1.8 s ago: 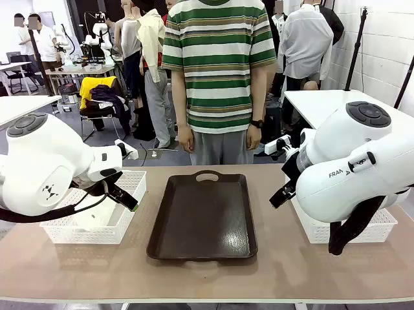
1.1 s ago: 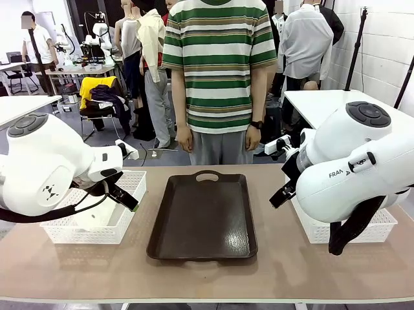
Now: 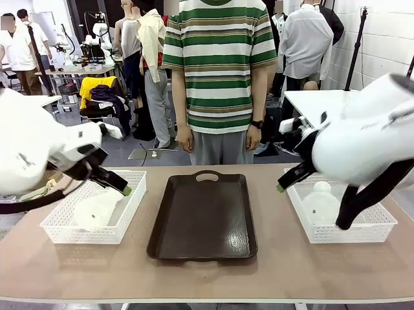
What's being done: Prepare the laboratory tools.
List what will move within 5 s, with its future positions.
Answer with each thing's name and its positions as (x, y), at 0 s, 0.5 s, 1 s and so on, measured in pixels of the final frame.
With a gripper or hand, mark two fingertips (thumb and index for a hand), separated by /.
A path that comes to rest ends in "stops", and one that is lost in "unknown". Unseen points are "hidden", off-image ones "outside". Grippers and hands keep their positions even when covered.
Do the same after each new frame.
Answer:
hand on the left: (192, 149)/(190, 152) (192, 149)/(190, 152) (192, 149)/(190, 152) (192, 149)/(190, 152) (192, 149)/(190, 153) (191, 150)/(190, 154) (190, 150)/(188, 155) (179, 151)/(178, 155) (167, 152)/(166, 157) (167, 152)/(166, 157) (179, 150)/(178, 155)
hand on the right: (246, 147)/(248, 150) (246, 147)/(248, 150) (246, 146)/(248, 150) (246, 146)/(248, 150) (247, 146)/(248, 150) (258, 137)/(261, 142) (279, 119)/(288, 124) (280, 120)/(296, 125) (272, 126)/(289, 132) (271, 127)/(288, 134) (278, 128)/(294, 135)
robot's left gripper: (128, 193)/(107, 185) (94, 177)/(80, 178) (72, 167)/(65, 174) stops
robot's right gripper: (301, 177)/(278, 187) (336, 168)/(320, 168) (357, 174)/(346, 169) (352, 179)/(341, 175) (353, 177)/(342, 174) stops

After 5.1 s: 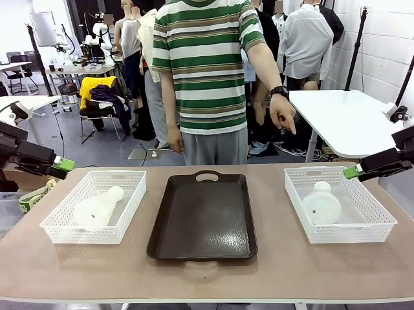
hand on the left: (182, 150)/(181, 154) (185, 149)/(184, 154) (186, 148)/(184, 152) (188, 148)/(186, 152) (188, 148)/(186, 152) (188, 149)/(186, 153) stops
hand on the right: (279, 127)/(295, 134) (283, 127)/(298, 134) (283, 126)/(299, 132) (280, 127)/(293, 134) (265, 132)/(267, 139) (249, 143)/(251, 148) stops
robot's right gripper: (357, 179)/(343, 174) (363, 157)/(335, 152) (359, 163)/(326, 160) (342, 170)/(312, 165) (337, 181)/(308, 176) (345, 188)/(315, 183) (342, 197)/(314, 188) (339, 200)/(312, 190) (340, 197)/(313, 188) (339, 198)/(313, 189) (335, 201)/(313, 194)

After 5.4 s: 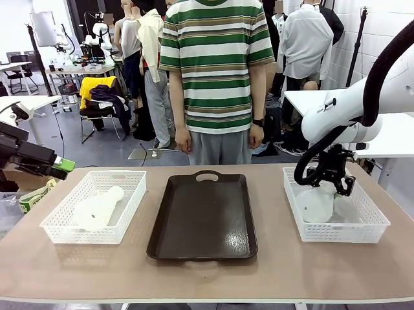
hand on the left: (191, 150)/(189, 154) (191, 150)/(189, 154) (190, 151)/(188, 155) (190, 151)/(188, 155) (191, 150)/(189, 154) (191, 150)/(189, 154) (191, 150)/(189, 154) (190, 139)/(187, 144) (186, 126)/(181, 135) (180, 132)/(176, 144) (176, 135)/(173, 148)
hand on the right: (250, 145)/(251, 149) (249, 145)/(251, 150) (249, 146)/(251, 150) (249, 146)/(250, 150) (249, 146)/(250, 150) (249, 146)/(251, 149) (249, 145)/(251, 149) (248, 145)/(250, 149) (245, 144)/(247, 148) (240, 142)/(242, 147) (237, 141)/(239, 146)
robot's right gripper: (332, 203)/(319, 199) (331, 203)/(323, 201) (331, 203)/(323, 201) (331, 203)/(323, 201) (331, 203)/(323, 201) (331, 203)/(323, 201) (331, 203)/(323, 201) (331, 203)/(323, 201) (331, 203)/(323, 201) (336, 201)/(328, 199) (337, 202)/(329, 200)

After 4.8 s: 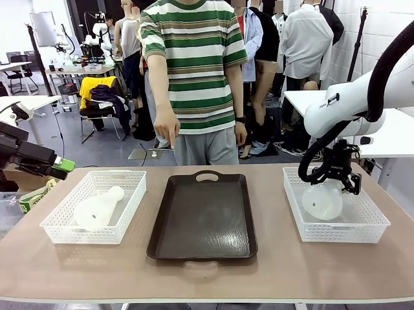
translucent conical flask with white cap: (323, 200) (323, 200) (325, 200) (327, 199) (328, 184) (328, 148) (283, 155) (225, 174) (216, 173) stops
hand on the left: (177, 135)/(173, 149) (175, 134)/(171, 148) (179, 133)/(175, 146) (182, 131)/(178, 144) (183, 130)/(178, 143) (182, 129)/(177, 142) (184, 107)/(179, 102) (187, 79)/(182, 53) (184, 79)/(179, 56) (182, 77)/(176, 52) (182, 77)/(176, 53)
hand on the right: (237, 141)/(239, 146) (237, 141)/(239, 146) (242, 142)/(243, 146) (246, 142)/(248, 146) (248, 142)/(249, 146) (248, 143)/(250, 147) (249, 143)/(251, 147) (250, 143)/(252, 147) (249, 143)/(251, 147) (241, 143)/(243, 147) (241, 143)/(243, 148)
robot's right gripper: (337, 202)/(328, 199) (337, 202)/(329, 200) (339, 200)/(330, 198) (340, 200)/(331, 198) (346, 187)/(337, 186) (345, 143)/(335, 142) (276, 143)/(267, 143) (227, 164)/(219, 166) (219, 166)/(212, 167) stops

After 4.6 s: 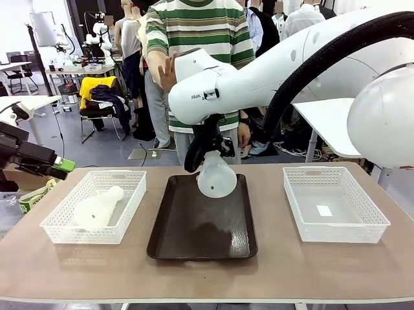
hand on the left: (182, 77)/(175, 52) (183, 77)/(177, 53) (183, 78)/(178, 55) (184, 78)/(179, 57) (184, 80)/(179, 66) (183, 83)/(179, 75) (186, 83)/(183, 74) (189, 83)/(186, 73) (191, 91)/(188, 87) (191, 106)/(190, 115) (193, 96)/(197, 103)
hand on the right: (239, 143)/(241, 147) (241, 143)/(243, 148) (244, 144)/(245, 149) (246, 145)/(247, 149) (249, 145)/(250, 149) (252, 145)/(253, 149) (252, 145)/(253, 149) (252, 145)/(253, 149) (252, 145)/(253, 149) (250, 145)/(251, 149) (243, 144)/(245, 149)

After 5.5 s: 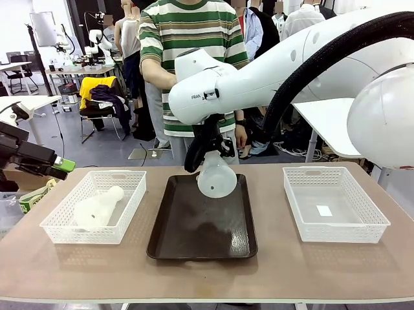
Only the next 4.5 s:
translucent conical flask with white cap: (217, 176) (217, 176) (217, 176) (220, 179) (221, 181) (217, 181) (210, 176) (204, 176) (201, 176) (199, 179)
hand on the left: (196, 85)/(204, 90) (196, 86)/(204, 91) (196, 90)/(202, 96) (194, 111)/(193, 119) (191, 133)/(187, 140) (187, 147)/(185, 152) stops
hand on the right: (237, 144)/(239, 149) (239, 144)/(241, 149) (245, 146)/(246, 150) (249, 147)/(250, 151) (251, 148)/(252, 152) (249, 149)/(251, 153) (247, 149)/(249, 153) (247, 149)/(248, 153) (250, 149)/(251, 153) (251, 148)/(252, 152)
robot's right gripper: (219, 168)/(212, 170) (219, 168)/(212, 170) (220, 169)/(212, 170) (207, 167)/(201, 168) (203, 172)/(197, 173) (203, 173)/(197, 174) (188, 166)/(183, 167) (180, 162)/(179, 165) (179, 157)/(181, 161) (180, 161)/(181, 164)

